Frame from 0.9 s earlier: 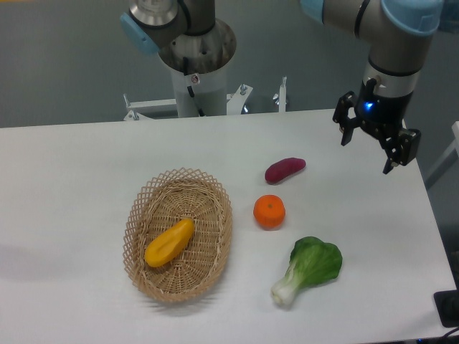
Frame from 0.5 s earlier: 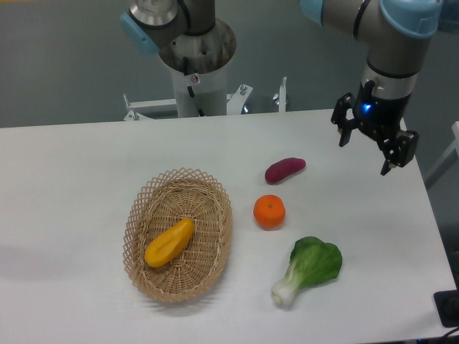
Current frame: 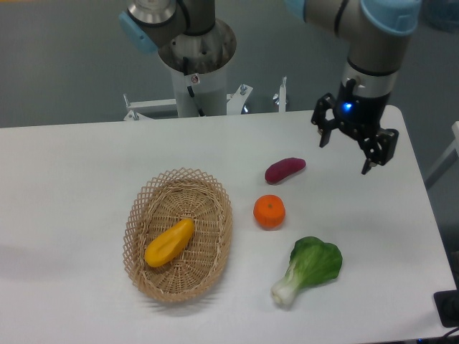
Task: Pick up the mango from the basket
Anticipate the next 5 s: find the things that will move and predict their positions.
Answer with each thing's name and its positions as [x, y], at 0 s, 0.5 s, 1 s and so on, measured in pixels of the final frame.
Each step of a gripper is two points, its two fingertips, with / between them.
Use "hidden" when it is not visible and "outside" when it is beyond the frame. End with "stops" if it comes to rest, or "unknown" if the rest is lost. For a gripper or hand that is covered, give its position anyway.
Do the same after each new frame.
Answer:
yellow mango: [169, 243] [169, 243] [169, 243] [169, 243] [169, 243] [169, 243] [169, 243] [169, 244] [172, 244] [231, 233] [293, 214]
gripper: [361, 172]/[322, 147] [311, 181]/[271, 160] [255, 204]/[220, 183] [213, 233]/[178, 214] [189, 245]/[160, 223] [185, 247]/[157, 225] [185, 252]/[156, 231] [179, 250]/[163, 238] [180, 250]/[165, 239] [235, 237]/[218, 226] [308, 220]/[288, 208]

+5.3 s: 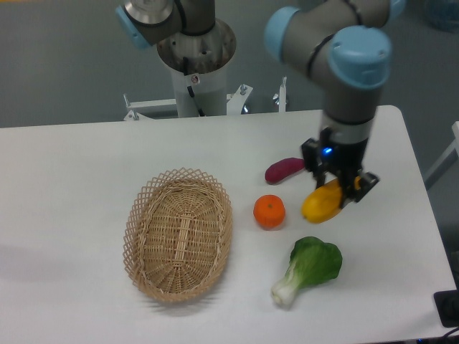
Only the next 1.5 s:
yellow mango: [329, 198] [358, 176] [367, 170] [371, 168]
gripper: [342, 205]/[321, 192] [377, 178]/[358, 163] [380, 178]/[361, 163] [385, 175]/[365, 161]

